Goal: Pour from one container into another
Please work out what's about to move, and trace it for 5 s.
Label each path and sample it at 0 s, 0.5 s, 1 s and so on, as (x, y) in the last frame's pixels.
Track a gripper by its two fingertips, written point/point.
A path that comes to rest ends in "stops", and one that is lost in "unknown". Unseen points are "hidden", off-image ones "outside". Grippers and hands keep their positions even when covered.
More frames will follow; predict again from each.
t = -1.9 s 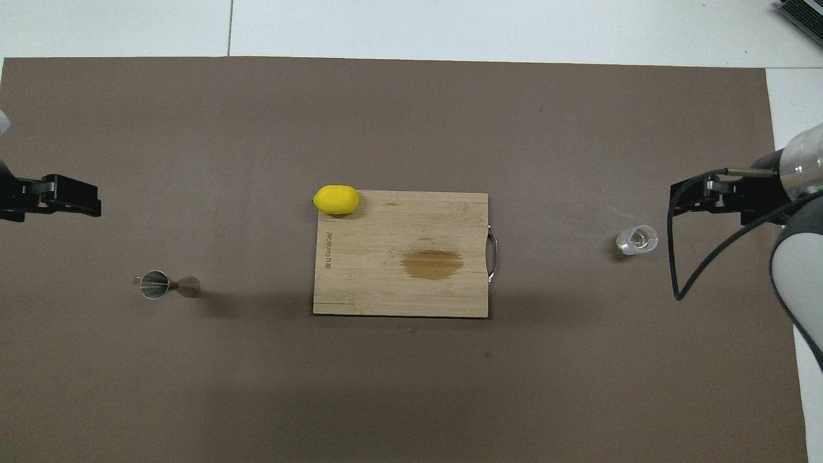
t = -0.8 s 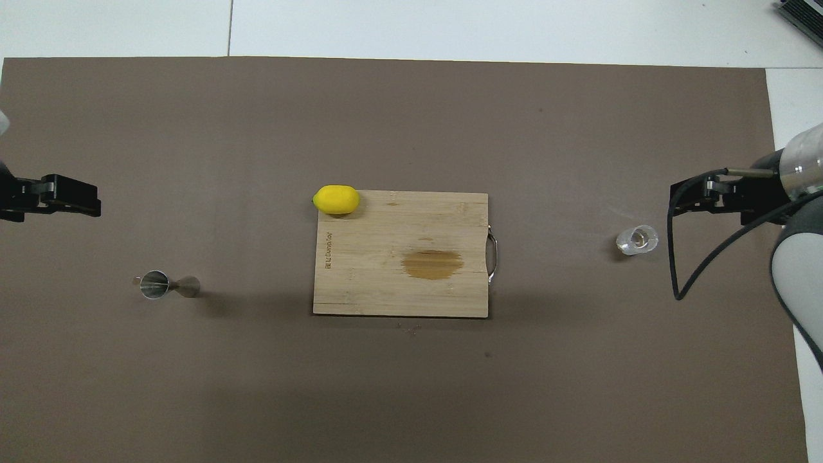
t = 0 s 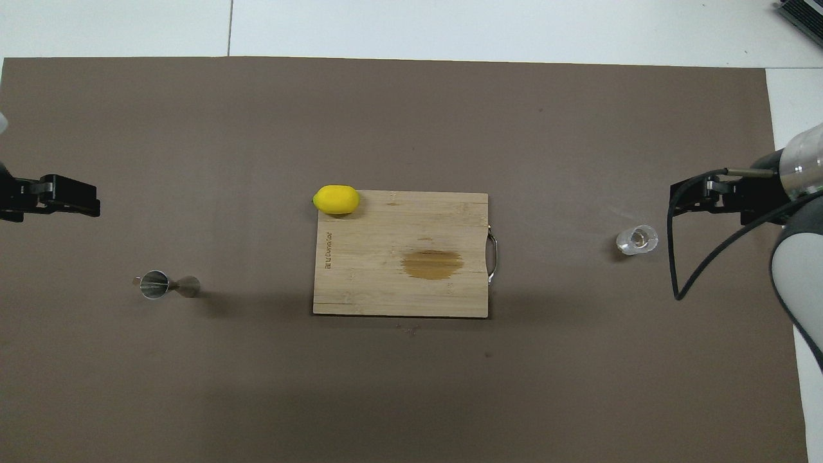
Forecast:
robot's left gripper: (91, 207)/(19, 213) (93, 207)/(20, 213) (93, 207)/(20, 213) (115, 209)/(43, 211) (106, 234)/(35, 237) (63, 250)/(16, 240) (60, 259)/(39, 236) (68, 278)/(66, 244) (103, 297)/(111, 254) (110, 313)/(122, 269) (123, 316)/(135, 266)

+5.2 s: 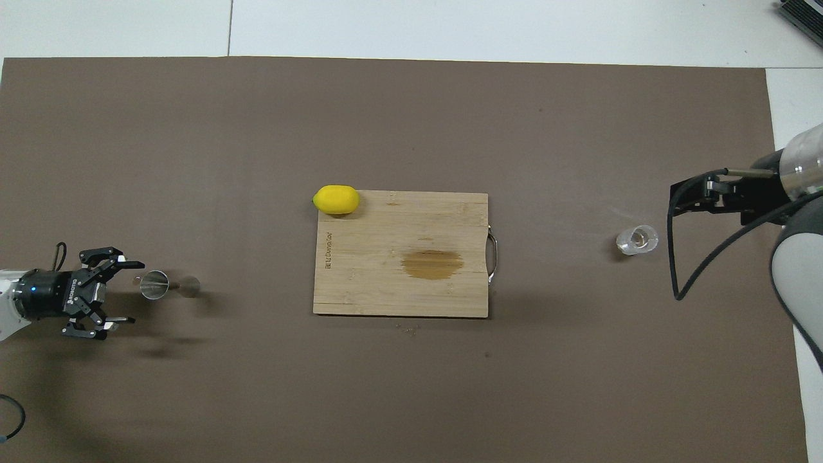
metal jigger: (168, 286) (168, 286) (168, 286) (168, 286) (167, 283) (168, 279) (180, 270) (230, 253) (307, 241) (390, 244) (440, 259)
robot's left gripper: (130, 317)/(140, 266) (148, 314)/(155, 264) (159, 307)/(165, 256) (159, 306)/(165, 257) (159, 300)/(163, 261) (161, 291)/(163, 264) (171, 281)/(173, 254) (224, 263)/(228, 234) (305, 249)/(306, 220) (395, 247)/(390, 219) (467, 270)/(458, 243)

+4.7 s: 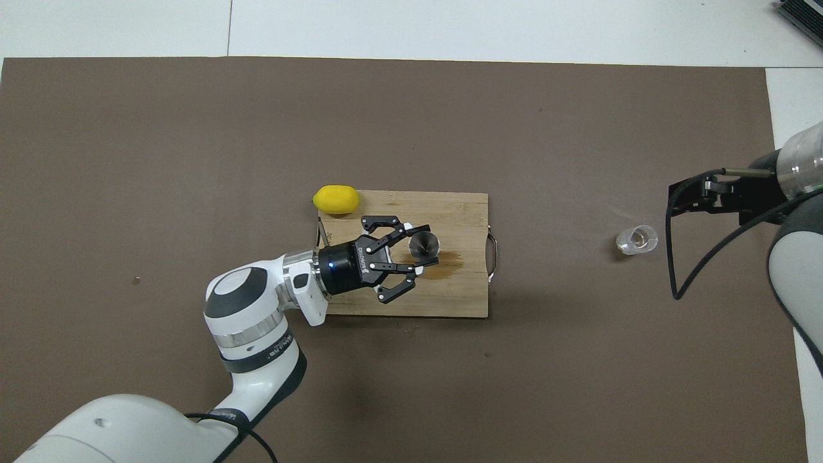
metal jigger: (424, 246) (452, 268) (446, 270) stops
robot's left gripper: (435, 254)/(428, 226) (469, 278)/(460, 251) (461, 276)/(452, 250) (458, 280)/(449, 253) (449, 289)/(431, 240) (405, 294)/(387, 244) (336, 293)/(325, 243) (242, 307)/(242, 256) (136, 306)/(148, 254) (47, 309)/(60, 251) (10, 316)/(3, 258)
robot's right gripper: (742, 217)/(674, 208) (742, 217)/(674, 208) (742, 217)/(674, 208) (748, 222)/(684, 199) (732, 229)/(694, 186) (702, 237)/(681, 193) (685, 253)/(673, 210) (650, 273)/(644, 232) (641, 266)/(638, 227) (632, 263)/(629, 225) (627, 253)/(626, 230)

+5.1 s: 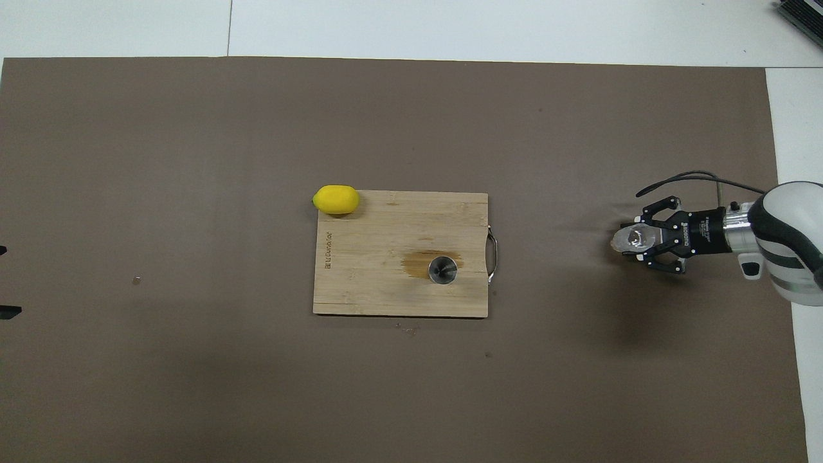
small clear glass: (631, 239) (594, 222) (546, 219) (493, 229) (473, 239) (468, 247) (465, 251) hidden hidden (476, 252) (533, 233)
robot's left gripper: (11, 310)/outside (43, 295)/(7, 256) (66, 287)/(16, 264) (86, 279)/(31, 265) (68, 266)/(8, 269) (80, 239)/(16, 242) (101, 226)/(38, 227) (98, 229)/(35, 232) stops
robot's right gripper: (628, 251)/(626, 228) (593, 235)/(592, 210) (548, 233)/(546, 206) (496, 242)/(495, 215) (483, 249)/(479, 222) (477, 255)/(472, 228) (480, 261)/(473, 234) (480, 266)/(471, 240) (483, 265)/(475, 238) (479, 266)/(477, 238) (524, 250)/(524, 223)

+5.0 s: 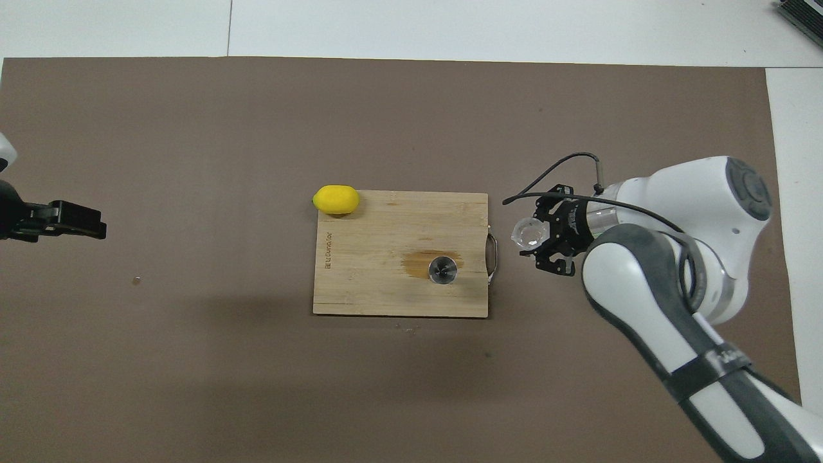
small clear glass: (530, 233) (593, 235) (603, 236) (613, 236) (621, 237) stops
robot's right gripper: (521, 249)/(522, 223) (584, 250)/(584, 225) (604, 250)/(603, 227) (615, 248)/(614, 225) (622, 257)/(621, 214) (657, 265)/(650, 220) (681, 258)/(655, 217) (657, 240)/(612, 220) (701, 230)/(642, 213) (752, 224)/(682, 207) (751, 225)/(681, 212)

